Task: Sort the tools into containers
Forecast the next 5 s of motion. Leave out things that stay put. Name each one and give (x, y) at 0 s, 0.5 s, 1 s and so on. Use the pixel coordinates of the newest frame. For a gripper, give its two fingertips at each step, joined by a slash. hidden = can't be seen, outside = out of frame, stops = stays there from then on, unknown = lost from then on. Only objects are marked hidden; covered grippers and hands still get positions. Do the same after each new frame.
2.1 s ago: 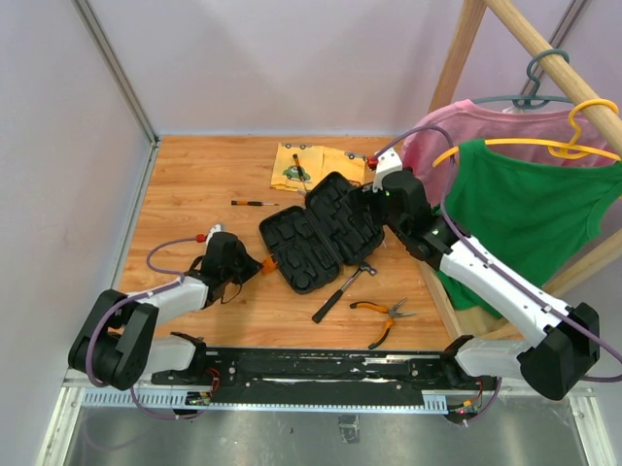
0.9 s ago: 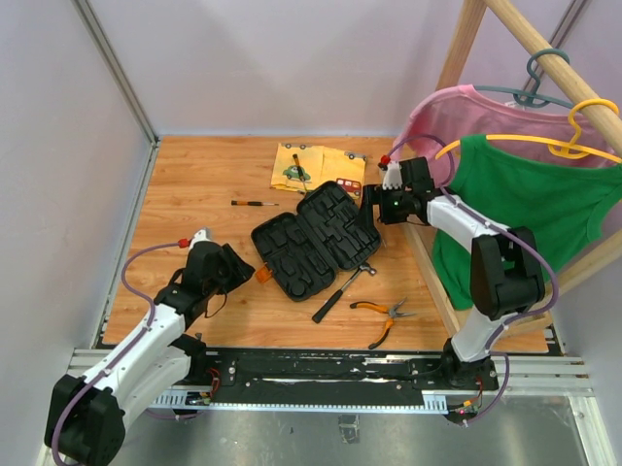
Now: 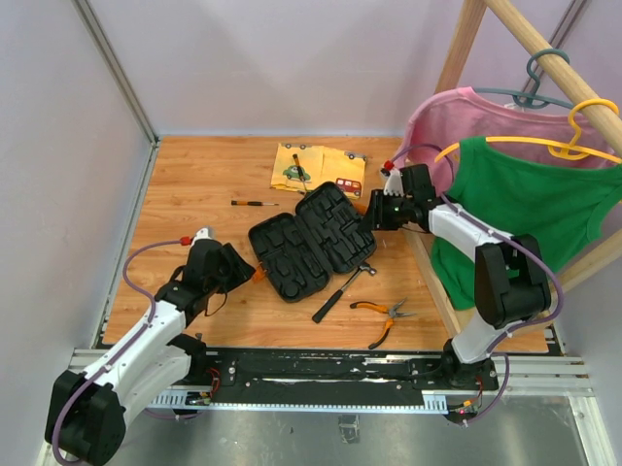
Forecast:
black plastic tool case: (312, 242) (284, 250) (275, 255) (275, 255) (275, 255) (275, 255) (271, 259) (269, 263) (277, 261) (286, 258) (287, 258)
robot's left gripper: (240, 276)/(253, 268) (239, 265)/(252, 258) (240, 268)/(257, 261) (259, 256)/(282, 253) (262, 252)/(285, 251) (262, 256)/(282, 257) (264, 257)/(279, 258) (259, 268)/(272, 268) (268, 269)/(281, 270) (280, 260)/(295, 261) (274, 249)/(297, 251)
robot's right gripper: (359, 227)/(366, 227) (331, 251)/(339, 251) (320, 261)/(340, 258) (335, 264)/(357, 259) (335, 265)/(358, 260) (335, 266)/(357, 261) (336, 269)/(358, 263) (338, 269)/(362, 263) (352, 265)/(384, 264) (361, 262)/(393, 264) (363, 266)/(394, 272)

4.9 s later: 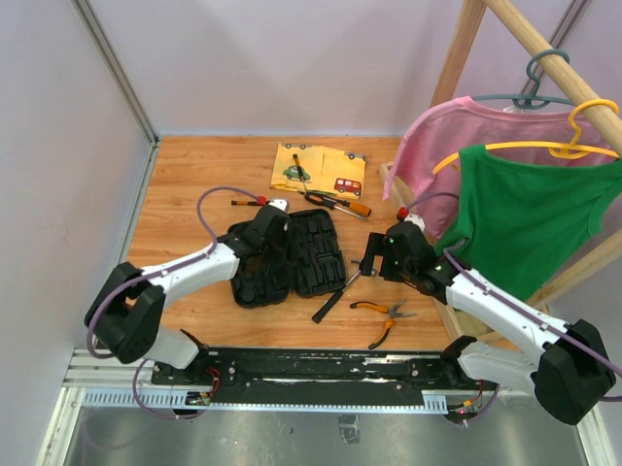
black-handled claw hammer: (343, 292) (343, 292) (343, 292) (343, 292) (343, 292) (349, 295) (357, 292) (334, 268) (305, 260) (276, 259) (263, 258)
robot's left gripper: (275, 254)/(298, 256) (259, 241)/(284, 242) (244, 245)/(271, 246) (242, 245)/(269, 246) (242, 245)/(269, 246) (241, 246)/(268, 247) (238, 245)/(266, 246) (209, 241)/(238, 234) (189, 240)/(218, 229) stops
robot's right gripper: (362, 265)/(394, 270) (362, 269)/(384, 277) (350, 266)/(363, 272) (350, 270)/(361, 275) (354, 272)/(361, 275) (360, 273)/(363, 274) (368, 262)/(371, 263) (342, 244)/(345, 245) (288, 219)/(290, 219) (263, 231)/(266, 230) (258, 233)/(260, 233)

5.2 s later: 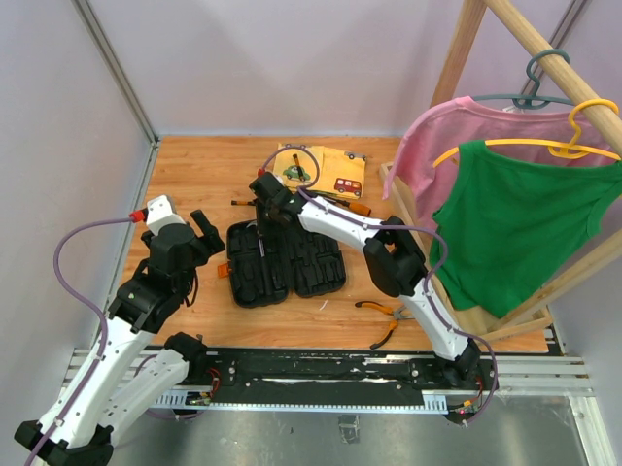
robot's left gripper: (184, 240)/(214, 227) (184, 240)/(214, 227) (185, 241)/(215, 227) (199, 239)/(230, 229) stops
robot's right gripper: (258, 235)/(261, 235) (255, 234)/(264, 233) (257, 235)/(270, 233) (280, 243)/(295, 239) (287, 259)/(302, 255) (279, 254)/(295, 249) (281, 255)/(298, 250) (281, 257)/(299, 251) (281, 256)/(305, 247) (279, 256)/(305, 244) (284, 258)/(307, 247)

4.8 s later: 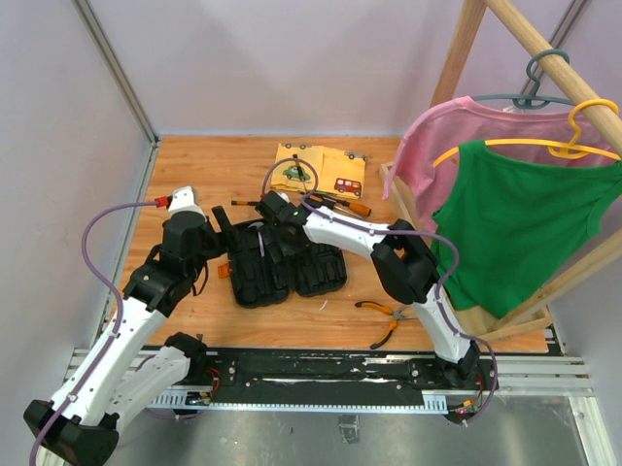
black plastic tool case: (287, 258) (305, 266) (320, 275) stops
black-handled claw hammer: (263, 258) (282, 264) (295, 275) stops
robot's left gripper: (203, 237)/(233, 228) (203, 237)/(234, 228) (203, 237)/(234, 228) (204, 237)/(235, 228) (218, 238)/(246, 231) (258, 244)/(270, 243) (269, 244)/(278, 244) (272, 247)/(280, 247) (273, 246)/(279, 246) (276, 251)/(279, 251) (275, 252)/(278, 252)
robot's right gripper: (280, 259)/(304, 247) (299, 266)/(321, 255) (314, 275)/(332, 261) (314, 276)/(329, 256) (313, 279)/(331, 260) (305, 284)/(315, 277) (300, 287)/(308, 282) (299, 285)/(304, 281) (297, 281)/(301, 278) stops

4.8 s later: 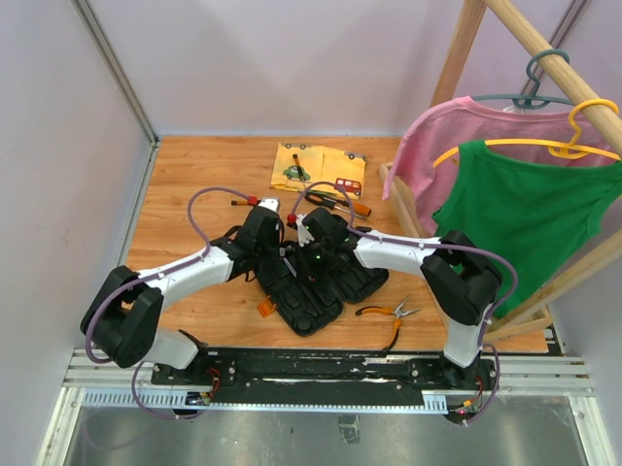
robot's left gripper: (276, 251)/(278, 251) (276, 251)/(278, 251) (278, 250)/(279, 250) (271, 246)/(276, 246) (256, 266)/(259, 265) (255, 272)/(258, 271) (256, 272)/(259, 271) (258, 271)/(260, 271) (260, 271)/(261, 270) (258, 272)/(259, 272) (257, 274)/(257, 274)
robot's right gripper: (298, 280)/(300, 279) (298, 280)/(299, 279) (298, 281)/(299, 280) (298, 281)/(303, 278) (282, 260)/(286, 257) (281, 263)/(284, 260) (278, 259)/(280, 257) (281, 258)/(283, 256) stops

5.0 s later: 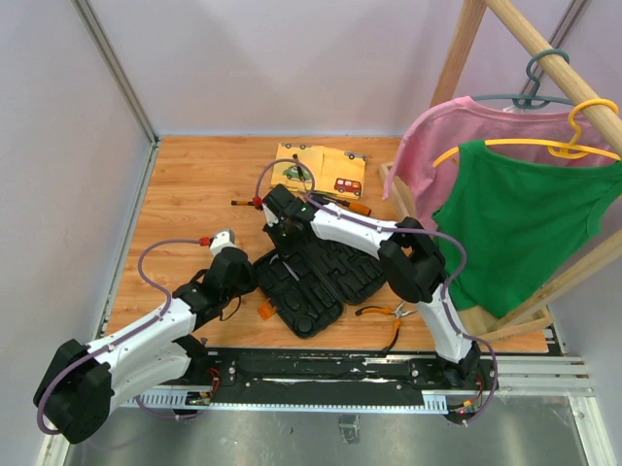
robot's left gripper: (256, 274)/(257, 274) (255, 272)/(255, 272) (277, 247)/(277, 247) (282, 252)/(282, 252) (281, 254)/(282, 254) (281, 257)/(282, 257) (280, 259)/(282, 259) (282, 257)/(283, 257) stops
robot's right gripper: (283, 260)/(284, 259) (293, 269)/(296, 267) (313, 287)/(316, 284) (314, 292)/(317, 290) (313, 294)/(317, 291) (309, 292)/(314, 289) (309, 298)/(315, 294) (309, 299)/(314, 296) stops

